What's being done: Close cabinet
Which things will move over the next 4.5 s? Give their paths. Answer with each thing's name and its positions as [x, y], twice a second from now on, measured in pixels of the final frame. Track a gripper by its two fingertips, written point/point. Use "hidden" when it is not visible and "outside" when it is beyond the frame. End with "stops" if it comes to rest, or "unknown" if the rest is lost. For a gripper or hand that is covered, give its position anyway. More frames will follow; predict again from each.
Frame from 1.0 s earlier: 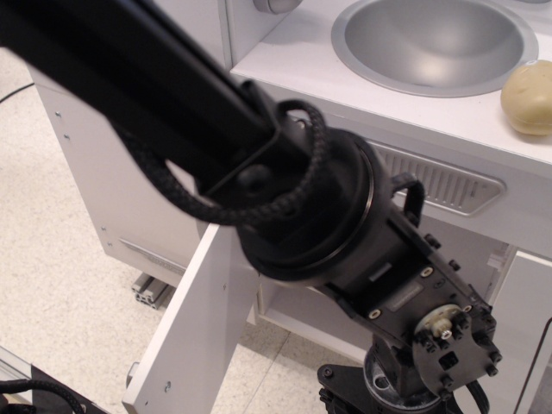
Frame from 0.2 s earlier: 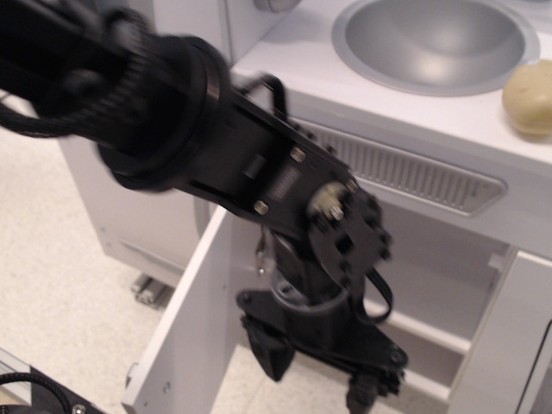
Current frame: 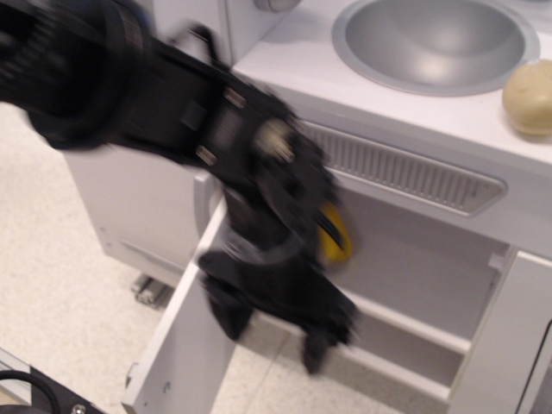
white cabinet door with gray handle: [203, 324] [203, 324] [203, 324] [252, 317] [300, 311] [326, 305] [329, 304] [332, 301] [350, 285] [365, 261]
black robot gripper: [235, 339]/[312, 372] [186, 298]/[259, 324] [175, 287]/[244, 312] [238, 302]/[312, 323] [302, 317]/[379, 334] [342, 326]/[423, 346] [276, 350]/[346, 382] [262, 360]/[328, 388] [311, 347]/[378, 366] [354, 325]/[420, 336]

